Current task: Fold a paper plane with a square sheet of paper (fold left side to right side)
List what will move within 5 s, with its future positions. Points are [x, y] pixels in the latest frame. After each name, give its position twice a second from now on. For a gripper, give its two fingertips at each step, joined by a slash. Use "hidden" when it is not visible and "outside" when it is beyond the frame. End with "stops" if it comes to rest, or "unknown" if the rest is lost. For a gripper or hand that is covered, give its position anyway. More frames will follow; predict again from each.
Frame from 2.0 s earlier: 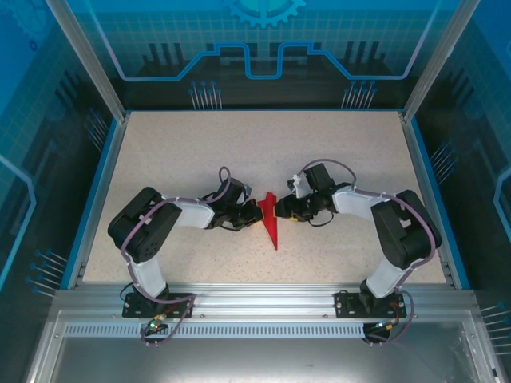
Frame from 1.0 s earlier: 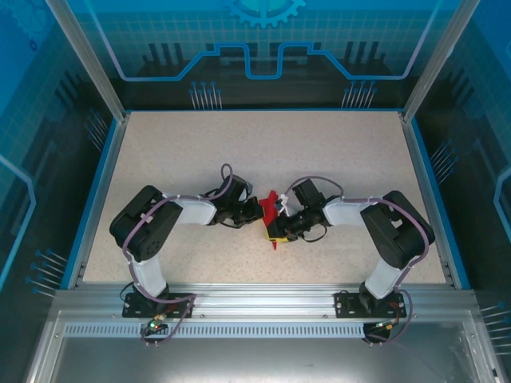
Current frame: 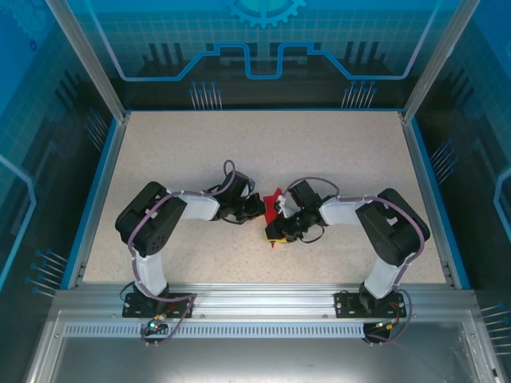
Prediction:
robot's left gripper: [264, 212]/[264, 212] [264, 212]/[265, 212] [264, 212]/[265, 212] [264, 212]/[265, 212] [264, 212]/[265, 212] [264, 211]/[265, 211] [265, 211]/[265, 211] [265, 211]/[265, 210] [263, 211]/[265, 210] [253, 218]/[259, 216] [274, 229]/[278, 228]
robot's right gripper: [265, 239]/[270, 241] [264, 241]/[270, 242] [263, 243]/[270, 243] [264, 247]/[270, 247] [273, 226]/[278, 227] [270, 212]/[274, 213] stops

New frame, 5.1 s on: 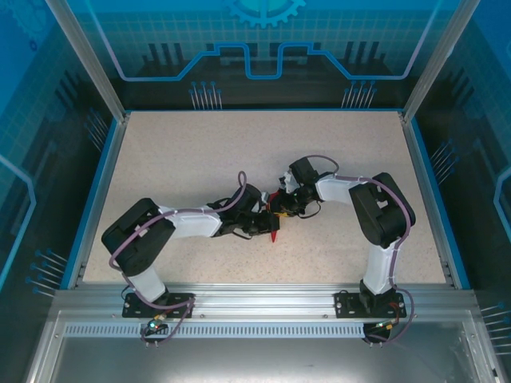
robot's right gripper: [271, 213]/[275, 214] [271, 213]/[275, 214] [271, 212]/[275, 213] [272, 208]/[276, 210] [273, 192]/[278, 193] [285, 177]/[289, 179] [280, 211]/[280, 211] [275, 219]/[275, 219] [275, 217]/[275, 217] [276, 193]/[276, 193] [276, 191]/[276, 192]

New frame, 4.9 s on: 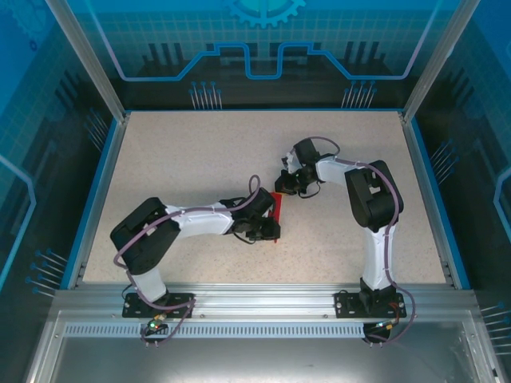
robot's left gripper: [272, 236]/[277, 236] [277, 215]/[280, 215] [280, 218]/[282, 218] [280, 217]/[281, 217] [279, 221]/[280, 221] [281, 232]/[282, 232] [280, 242]/[281, 242] [276, 246]/[277, 246] [231, 205]/[240, 204] [213, 205]/[223, 203] [214, 205]/[225, 204]
robot's right gripper: [276, 192]/[276, 192] [276, 191]/[276, 191] [276, 192]/[276, 192] [275, 192]/[276, 192] [276, 192]/[276, 192] [276, 192]/[276, 192] [276, 192]/[276, 192] [274, 186]/[279, 188] [279, 181]/[294, 180] [273, 213]/[286, 210] [281, 207]/[281, 207]

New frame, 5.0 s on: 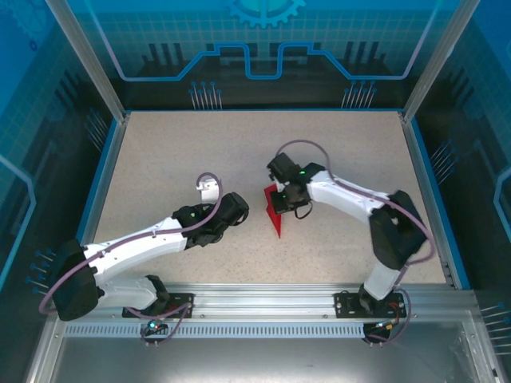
red folded paper plane: [274, 207] [283, 207] [292, 207] [292, 207] [291, 207] [291, 207] [291, 188] [290, 175] stops
robot's left gripper: [214, 206]/[224, 204] [231, 204]/[241, 204] [234, 205]/[244, 205] [235, 205]/[246, 205] [235, 205]/[246, 205] [235, 205]/[246, 205] [237, 206]/[248, 207] [241, 204]/[264, 213] stops
robot's right gripper: [281, 207]/[281, 207] [294, 208]/[294, 208] [301, 207]/[311, 206] [290, 221]/[302, 217] [292, 220]/[303, 217] [291, 219]/[298, 217] [293, 197]/[293, 196] [292, 183]/[293, 183] [290, 182]/[293, 182] [290, 182]/[295, 182] [288, 184]/[290, 184]

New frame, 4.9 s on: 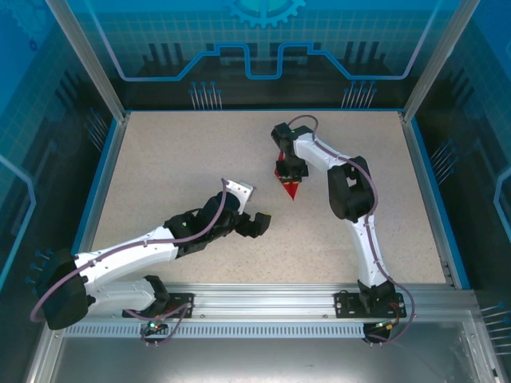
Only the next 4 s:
robot's left gripper: [241, 203]/[266, 215] [241, 202]/[266, 215] [239, 202]/[265, 214] [238, 201]/[264, 214] [204, 189]/[233, 189] [163, 184]/[192, 178] [155, 189]/[184, 186] [163, 187]/[191, 186] [162, 177]/[189, 175]
robot's right gripper: [288, 183]/[292, 183] [286, 186]/[289, 185] [283, 187]/[290, 186] [283, 183]/[291, 182] [287, 159]/[314, 154] [343, 196]/[373, 197] [338, 190]/[366, 189] [328, 180]/[354, 175] [328, 180]/[353, 175]

